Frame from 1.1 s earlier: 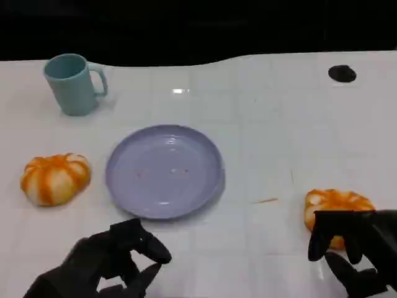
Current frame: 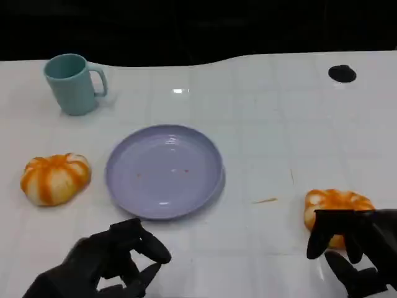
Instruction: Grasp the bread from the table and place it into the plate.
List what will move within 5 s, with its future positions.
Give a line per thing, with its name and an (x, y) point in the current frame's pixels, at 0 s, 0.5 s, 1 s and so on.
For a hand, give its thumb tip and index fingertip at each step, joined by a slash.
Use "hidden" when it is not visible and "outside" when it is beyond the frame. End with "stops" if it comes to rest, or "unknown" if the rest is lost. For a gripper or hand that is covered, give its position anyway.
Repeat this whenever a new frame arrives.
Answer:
orange striped bread: (339, 218) (339, 218) (339, 218) (339, 218) (338, 218) (329, 206) (317, 193) (304, 183) (290, 174) (250, 164) (206, 157)
left robot hand: (159, 265)/(169, 259) (158, 265)/(168, 259) (158, 264)/(168, 259) (159, 265)/(169, 261) (160, 266)/(170, 262) (161, 267)/(171, 262) (162, 267)/(172, 263) (163, 267)/(173, 262) (164, 267)/(174, 262) (168, 271)/(178, 266) (171, 274)/(182, 270)
right robot hand: (327, 254)/(311, 256) (327, 246)/(307, 230) (332, 244)/(309, 208) (332, 244)/(311, 202) (332, 244)/(313, 196) (318, 228)/(305, 185) (301, 213)/(294, 176) (286, 205)/(279, 171) (271, 197)/(265, 167) (231, 187)/(225, 158) (190, 177)/(181, 147)

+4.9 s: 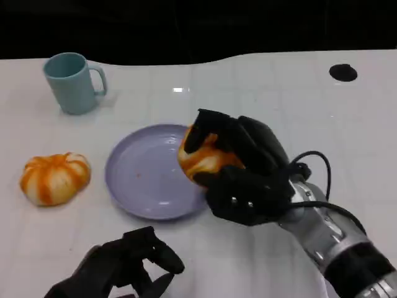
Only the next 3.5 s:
orange striped bread: (212, 156) (180, 158) (174, 174) (174, 182) stops
left robot hand: (171, 274)/(182, 269) (172, 274)/(182, 270) (171, 274)/(182, 270) (170, 272)/(181, 268) (168, 271)/(179, 266) (167, 271)/(177, 267) (165, 269)/(176, 264) (162, 268)/(172, 263)
right robot hand: (195, 178)/(187, 150) (169, 172)/(156, 135) (165, 178)/(151, 131) (185, 189)/(169, 132) (231, 214)/(209, 154) (272, 227)/(252, 196) (324, 250)/(306, 254) (329, 260)/(313, 263)

